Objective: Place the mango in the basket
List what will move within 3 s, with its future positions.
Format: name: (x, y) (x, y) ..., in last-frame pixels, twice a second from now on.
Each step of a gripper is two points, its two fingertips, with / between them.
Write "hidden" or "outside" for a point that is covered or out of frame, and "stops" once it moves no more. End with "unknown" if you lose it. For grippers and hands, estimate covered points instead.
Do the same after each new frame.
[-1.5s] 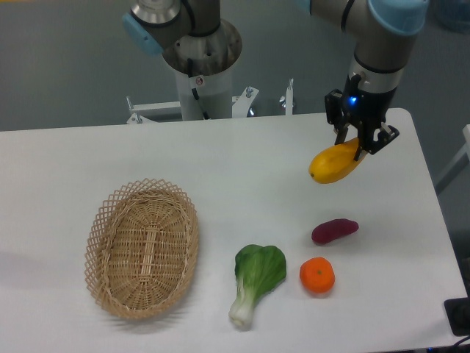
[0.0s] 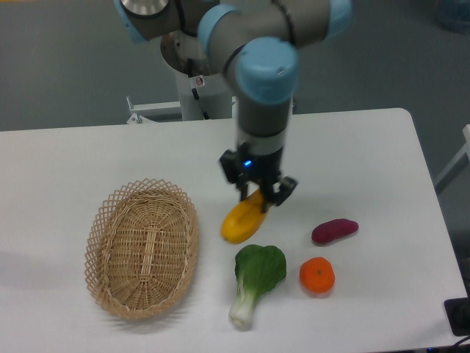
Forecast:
yellow mango: (245, 217) (183, 247) (154, 256) (151, 261) stops
gripper: (264, 208)/(246, 199) (202, 238)/(186, 229) (172, 249)/(157, 239) (165, 251)/(149, 238) (170, 254)/(139, 230) (204, 253)/(166, 232) (292, 219)/(250, 198)

